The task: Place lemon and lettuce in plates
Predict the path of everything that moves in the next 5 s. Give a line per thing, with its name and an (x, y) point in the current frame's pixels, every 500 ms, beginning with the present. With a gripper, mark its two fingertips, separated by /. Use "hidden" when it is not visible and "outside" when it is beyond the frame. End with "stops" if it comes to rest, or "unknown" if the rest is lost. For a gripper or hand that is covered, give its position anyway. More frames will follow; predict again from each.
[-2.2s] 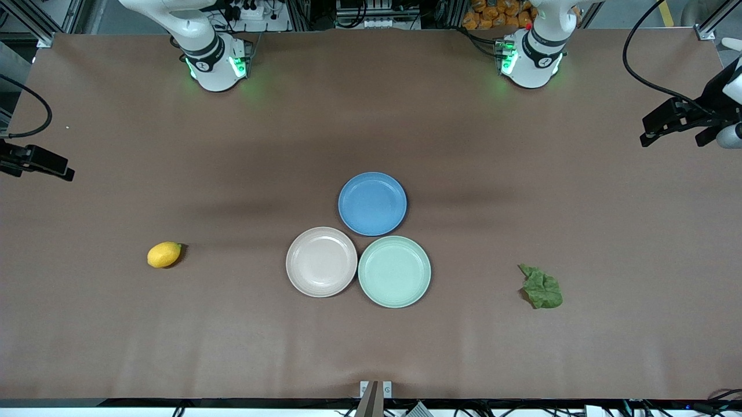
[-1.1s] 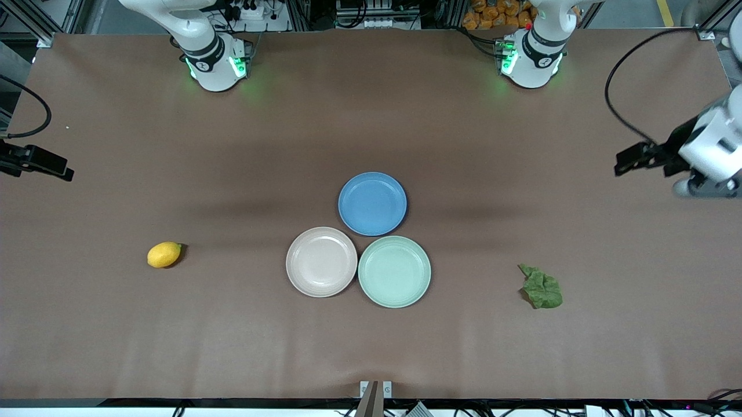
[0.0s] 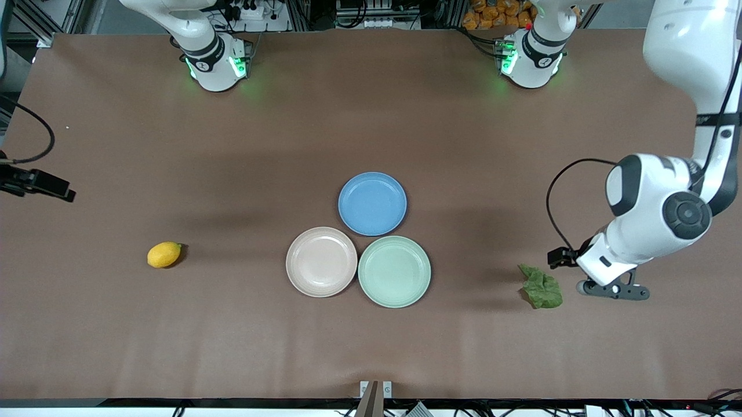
green lettuce leaf: (540, 287) (540, 287) (540, 287) (540, 287) (540, 287) (540, 288) (532, 290) (508, 287) (475, 278) (448, 268) hidden
robot's left gripper: (553, 265)/(590, 269) (538, 281)/(572, 285) (530, 290)/(562, 294) (528, 292)/(559, 296) (528, 294)/(551, 298) (539, 300)/(540, 300) (533, 303)/(534, 303) (507, 299)/(508, 299) (471, 289)/(472, 289) (435, 273)/(436, 273) (405, 254)/(406, 254)
robot's right gripper: (27, 192)/(72, 197) (59, 208)/(98, 213) (82, 229)/(119, 234) (101, 239)/(135, 244) (119, 252)/(151, 257) (133, 257)/(164, 262) (137, 259)/(168, 263) (143, 257)/(171, 261) (147, 258)/(175, 262) stops

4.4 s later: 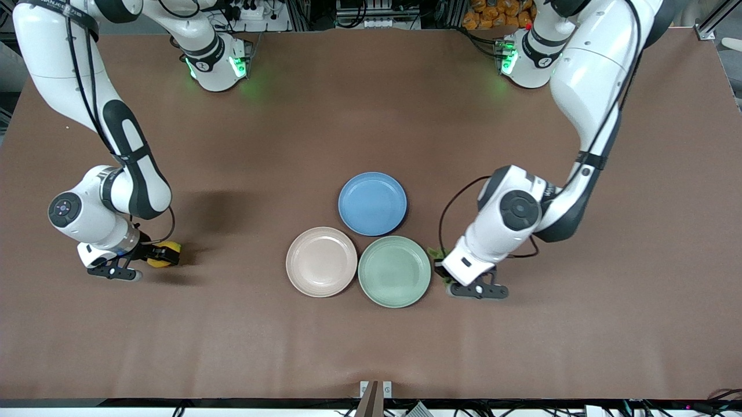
yellow lemon: (165, 255) (165, 255) (165, 255) (165, 255) (166, 255) (173, 257) (180, 258) (210, 260) (247, 258) (278, 253) (305, 255)
green lettuce leaf: (448, 268) hidden hidden (410, 262) stops
robot's left gripper: (446, 279)/(447, 279) (410, 257)/(411, 257) (407, 258)/(408, 258) (407, 269)/(417, 268) (410, 276)/(441, 273) (469, 274)/(507, 269) (535, 250)/(580, 248) (611, 217)/(662, 217) (664, 190)/(718, 191) (658, 168)/(707, 166) (652, 170)/(699, 167)
robot's right gripper: (147, 258)/(175, 262) (149, 259)/(177, 263) (153, 259)/(181, 263) (157, 260)/(179, 263) (159, 260)/(180, 263) (157, 262)/(179, 265) (173, 262)/(194, 268) (201, 263)/(221, 272) (234, 261)/(254, 272) (271, 252)/(292, 262) (295, 258)/(316, 266)

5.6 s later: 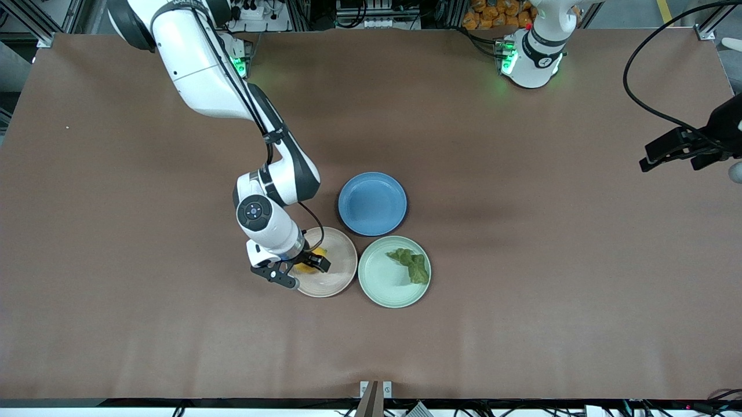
robot's left gripper: (644, 168)/(691, 166) (638, 168)/(684, 166) (641, 168)/(688, 165) (655, 164)/(702, 160) (660, 166)/(708, 162) (655, 166)/(703, 162) (658, 167)/(707, 163) (652, 165)/(702, 161) stops
robot's right gripper: (297, 259)/(323, 269) (297, 260)/(324, 271) (290, 260)/(318, 271) (259, 259)/(289, 270) (214, 264)/(248, 268) (171, 262)/(206, 263) (129, 254)/(166, 257) (92, 239)/(135, 242) (58, 217)/(104, 219) (11, 191)/(60, 190) (4, 174)/(53, 172)

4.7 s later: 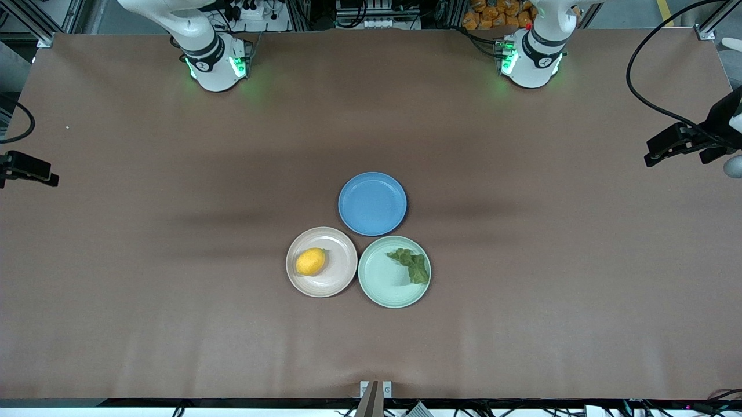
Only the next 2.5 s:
robot's right gripper: (7, 184)/(56, 182) (2, 170)/(52, 168) (6, 164)/(54, 163) (1, 160)/(50, 159) (13, 155)/(60, 157) (11, 155)/(58, 157)

